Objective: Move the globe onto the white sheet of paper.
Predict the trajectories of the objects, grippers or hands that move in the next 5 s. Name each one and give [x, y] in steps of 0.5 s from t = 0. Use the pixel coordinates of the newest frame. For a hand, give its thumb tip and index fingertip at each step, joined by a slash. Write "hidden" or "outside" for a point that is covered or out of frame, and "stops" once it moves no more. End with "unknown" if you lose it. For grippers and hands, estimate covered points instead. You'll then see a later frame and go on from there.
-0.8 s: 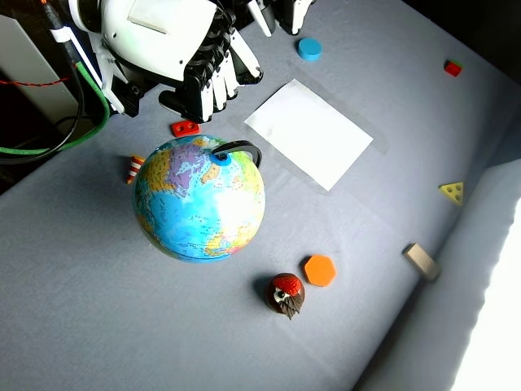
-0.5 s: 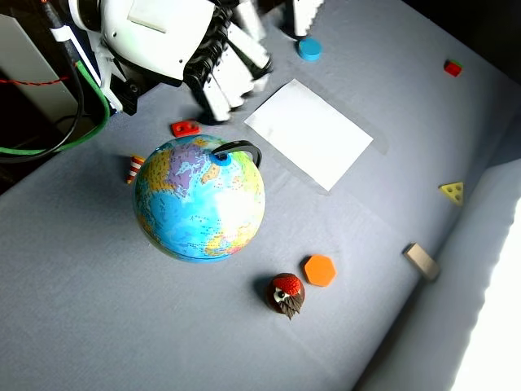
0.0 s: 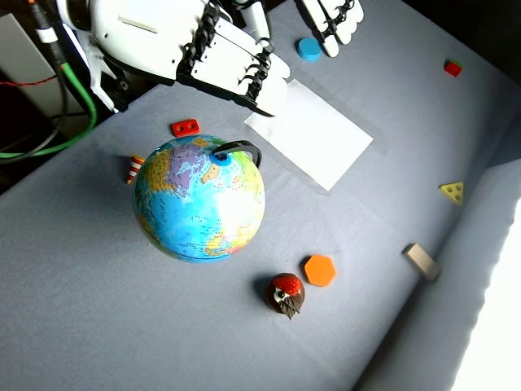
blue desk globe on black stand: [199, 198] [199, 198] [199, 198] [199, 198] [199, 198] [203, 199] [221, 194] [264, 177] [291, 159] [300, 145] [314, 122]
left robot hand: [259, 51]/[285, 69] [218, 16]/[233, 20] [138, 74]/[173, 79] [103, 143]/[152, 150] [101, 186]/[167, 198] [116, 206]/[185, 221] [136, 210]/[205, 225] [173, 195]/[239, 210] [203, 177]/[262, 191] [221, 163]/[271, 174] [243, 140]/[286, 149]
right robot hand: [267, 47]/[333, 54] [253, 46]/[324, 55] [239, 54]/[305, 64] [236, 60]/[299, 71] [239, 66]/[301, 77] [240, 74]/[300, 84] [240, 81]/[297, 93] [239, 87]/[295, 101] [236, 90]/[290, 103] [231, 92]/[282, 100] [227, 92]/[277, 99]

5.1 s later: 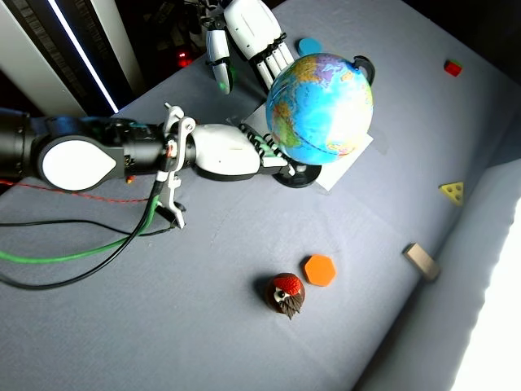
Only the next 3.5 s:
blue desk globe on black stand: [317, 116] [330, 103] [330, 84] stops
left robot hand: [248, 134]/[289, 143] [265, 119]/[297, 130] [269, 103]/[301, 114] [269, 105]/[301, 116] [248, 109]/[285, 126] [191, 127]/[236, 165] [182, 119]/[221, 174] [174, 111]/[205, 182]
right robot hand: [226, 92]/[276, 99] [223, 93]/[278, 110] [221, 96]/[282, 108] [216, 89]/[273, 103] [197, 81]/[255, 97] [182, 74]/[244, 99] [171, 67]/[236, 95] [159, 61]/[229, 92]

